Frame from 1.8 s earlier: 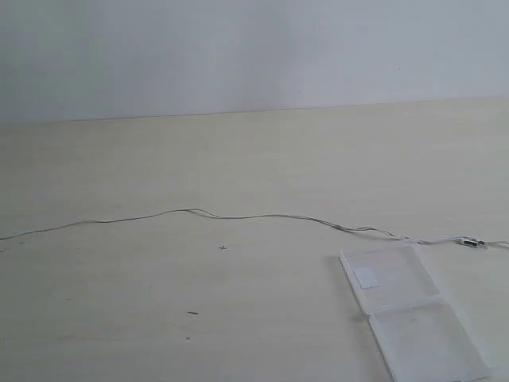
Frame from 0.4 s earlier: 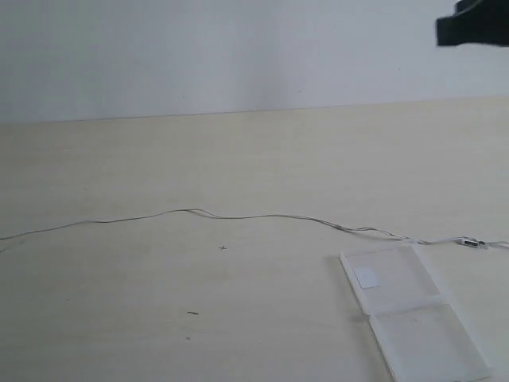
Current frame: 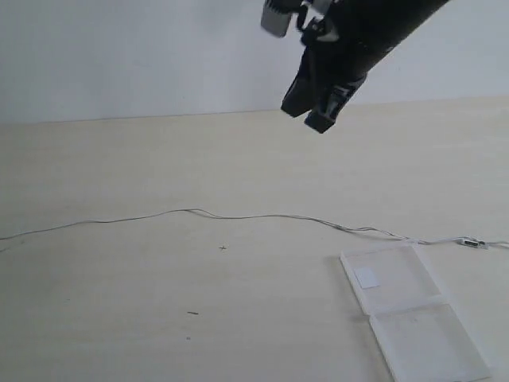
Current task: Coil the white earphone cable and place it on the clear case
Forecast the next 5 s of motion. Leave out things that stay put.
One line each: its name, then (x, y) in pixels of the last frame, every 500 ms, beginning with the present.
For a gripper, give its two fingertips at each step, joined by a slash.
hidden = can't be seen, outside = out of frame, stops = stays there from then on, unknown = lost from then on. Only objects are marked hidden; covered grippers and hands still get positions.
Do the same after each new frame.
white earphone cable: (266, 216) (266, 216) (266, 216) (266, 216) (267, 212) (266, 188) (260, 137) (266, 127) (223, 145) (223, 159) (247, 153)
robot's right gripper: (286, 112)/(287, 112) (240, 174)/(241, 172) (213, 194)/(220, 181) (201, 218)/(211, 203) (206, 213)/(207, 212) (200, 126)/(201, 126) outside outside outside stops

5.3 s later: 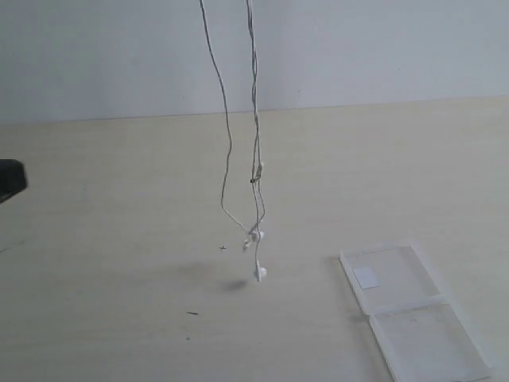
white earphone cable: (248, 143) (203, 167) (266, 171) (226, 147) (235, 163) (234, 139) (218, 152) (239, 153) (242, 142) (245, 138) (248, 137)
robot's left gripper: (29, 171)/(29, 172) (143, 194)/(149, 204) (136, 169)/(160, 200) (144, 152)/(166, 184) (168, 134)/(186, 164) (226, 103)/(255, 141) (233, 117)/(258, 140) (248, 90)/(269, 110) (261, 89)/(263, 90) (257, 104)/(264, 111) (258, 100)/(272, 112)

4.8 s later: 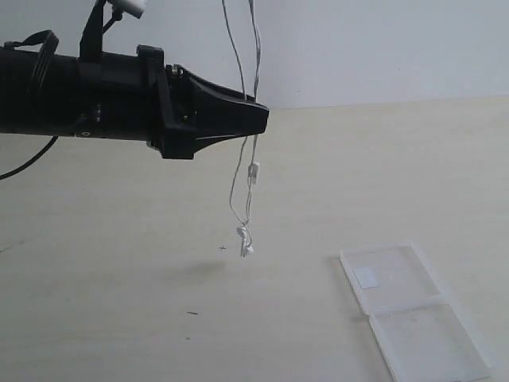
white earphone cable: (247, 135) (250, 139) (252, 142) (248, 140) (241, 135) (233, 130) (209, 121) (183, 116) (169, 110) (164, 110) (169, 111)
robot's left gripper: (255, 108)/(268, 120) (259, 96)/(270, 106) (264, 99)/(265, 100) (255, 47)/(256, 48) (253, 38)/(254, 38) (246, 45)/(247, 45) outside outside outside outside outside
robot's right gripper: outside outside outside outside (365, 206)/(368, 202) (365, 222)/(422, 187) (311, 153)/(371, 125) (206, 107)/(259, 78) (180, 112)/(244, 85) (170, 106)/(237, 90) (152, 97)/(220, 85)

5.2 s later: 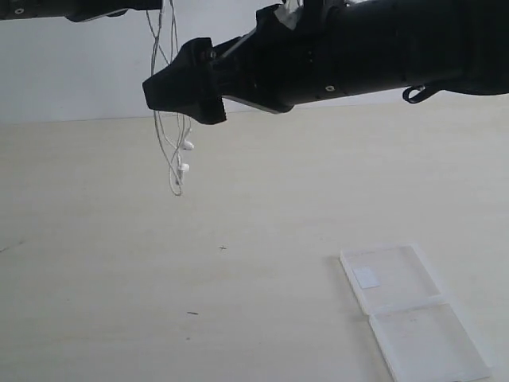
white earphone cable: (172, 107) (183, 118) (203, 107) (207, 107) (212, 107) (216, 107) (222, 94) (246, 71) (246, 69) (289, 83) (356, 106)
robot's left gripper: outside outside outside outside outside outside outside outside (202, 24)/(244, 39) (157, 78)/(198, 96) (93, 91)/(133, 109)
robot's right gripper: (148, 95)/(216, 84) (151, 95)/(218, 84) (159, 107)/(223, 95) (163, 108)/(226, 95) (166, 106)/(230, 93) (204, 94)/(205, 94) (205, 92)/(206, 92) (247, 48)/(248, 48) (239, 36)/(240, 35) (248, 37)/(249, 36) (313, 92)/(313, 92)

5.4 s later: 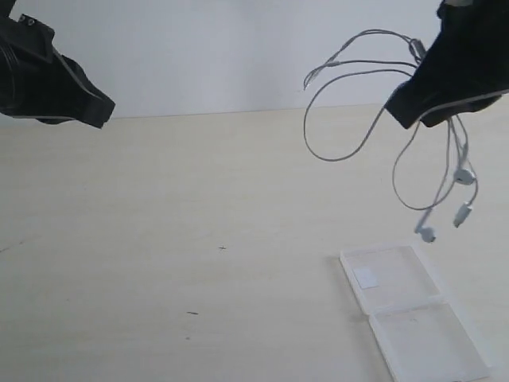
white earphone cable: (410, 123) (418, 175) (412, 221) (402, 231) (399, 230) (401, 249) (408, 273) (418, 300) (424, 321) stops
robot's left gripper: (108, 110)/(108, 110) (133, 137)/(134, 137) (152, 149)/(153, 149) (159, 159)/(159, 159) (165, 161)/(166, 161) stops
robot's right gripper: (423, 117)/(424, 116) (427, 154)/(428, 153) (444, 238)/(446, 238) (416, 221)/(417, 221) (419, 232)/(420, 232) (418, 246)/(419, 246) (430, 298)/(432, 298) (432, 316)/(433, 316) (444, 338)/(445, 338) (412, 310)/(413, 310) (433, 334)/(434, 334)

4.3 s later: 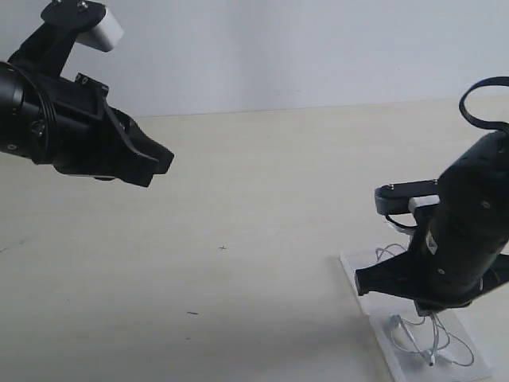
white earphone cable: (422, 318) (423, 320) (424, 323) (427, 325) (429, 327) (426, 327) (424, 327) (428, 326) (432, 323) stops
robot's left gripper: (167, 160)/(168, 161) (167, 162)/(168, 163) (168, 165)/(169, 165) (171, 169)/(172, 169) (175, 169)/(176, 169) (176, 168)/(177, 168) (177, 170)/(178, 171) (177, 170)/(178, 171) (165, 147)/(165, 147) (162, 136)/(163, 136) (162, 135)/(163, 136)
robot's right gripper: (421, 312)/(422, 312) (438, 327)/(439, 327) (418, 339)/(431, 336) (400, 333)/(447, 324) (418, 344)/(471, 332) (429, 354)/(485, 342) (406, 335)/(463, 328) (428, 298)/(485, 287) (506, 208)/(507, 208) outside outside

